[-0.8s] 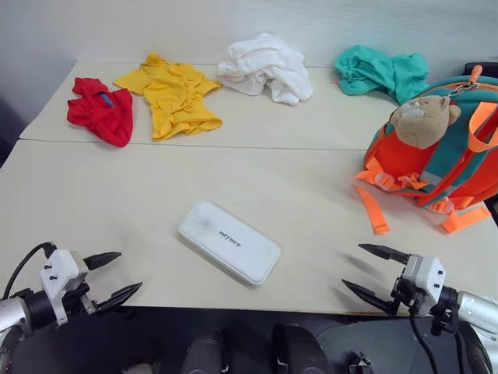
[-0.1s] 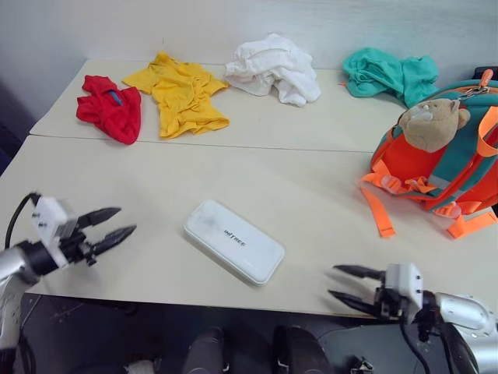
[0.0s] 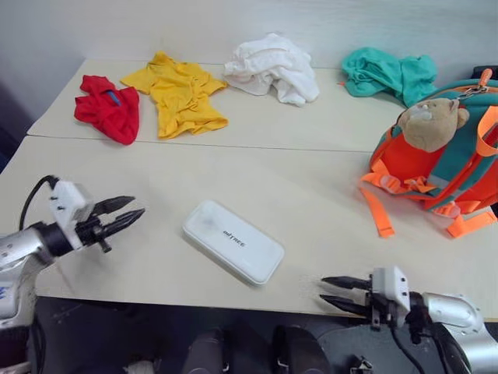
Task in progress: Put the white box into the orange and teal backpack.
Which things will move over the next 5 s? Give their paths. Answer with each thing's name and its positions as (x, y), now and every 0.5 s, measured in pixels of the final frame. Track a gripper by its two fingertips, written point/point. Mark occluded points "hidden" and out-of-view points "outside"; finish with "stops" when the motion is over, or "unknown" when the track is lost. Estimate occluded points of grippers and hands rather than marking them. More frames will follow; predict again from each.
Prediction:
white box: (232, 242) (232, 242) (242, 235) (247, 231) (246, 232) (241, 230) (220, 228) (202, 231) (175, 206) (146, 177) (151, 160)
orange and teal backpack: (447, 148) (447, 148) (447, 148) (447, 148) (447, 148) (447, 148) (447, 148) (447, 148) (425, 143) (349, 161) (304, 174)
tan plush keychain: (426, 123) (426, 123) (426, 123) (426, 123) (426, 123) (426, 123) (426, 123) (426, 123) (378, 115) (293, 157) (255, 191)
left gripper: (146, 210)/(135, 198) (174, 219)/(171, 213) (193, 235)/(193, 231) (179, 244)/(174, 239) (191, 236)/(183, 237) (223, 227)/(216, 232) (208, 229)/(204, 233) (191, 236)/(188, 240) (168, 214)/(166, 219) (142, 188)/(141, 194) (144, 177)/(143, 184)
right gripper: (319, 295)/(321, 279) (286, 283)/(287, 276) (288, 251)/(289, 248) (303, 234)/(304, 231) (300, 232)/(301, 229) (290, 231)/(290, 228) (348, 248)/(364, 228) (402, 191)/(435, 173) (360, 161)/(374, 154) (303, 201)/(305, 196) (283, 227)/(285, 224)

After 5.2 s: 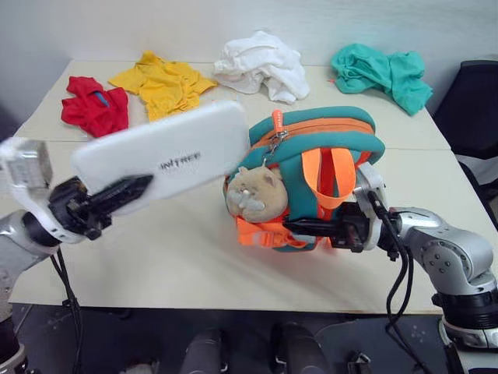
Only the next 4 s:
white box: (162, 157) (232, 149) hidden hidden hidden hidden hidden hidden hidden
orange and teal backpack: (303, 175) (308, 169) (309, 169) (307, 173) (307, 170) (303, 167) stops
tan plush keychain: (257, 193) (254, 182) (254, 182) (253, 192) (245, 177) (213, 148) (209, 175) (222, 197) (220, 211)
left gripper: (153, 176)/(152, 184) (223, 172)/(221, 168) (268, 156)/(266, 142) (238, 197)/(235, 157) (236, 196)/(234, 155) (201, 157)/(199, 138) (201, 178)/(196, 171) (217, 204)/(213, 196) (216, 217)/(212, 209)
right gripper: (283, 224)/(286, 222) (280, 219)/(284, 216) (279, 218)/(283, 215) (279, 219)/(283, 216) (279, 214)/(283, 211) (280, 211)/(283, 208) (281, 210)/(284, 206) (281, 205)/(284, 201) (279, 203)/(282, 199)

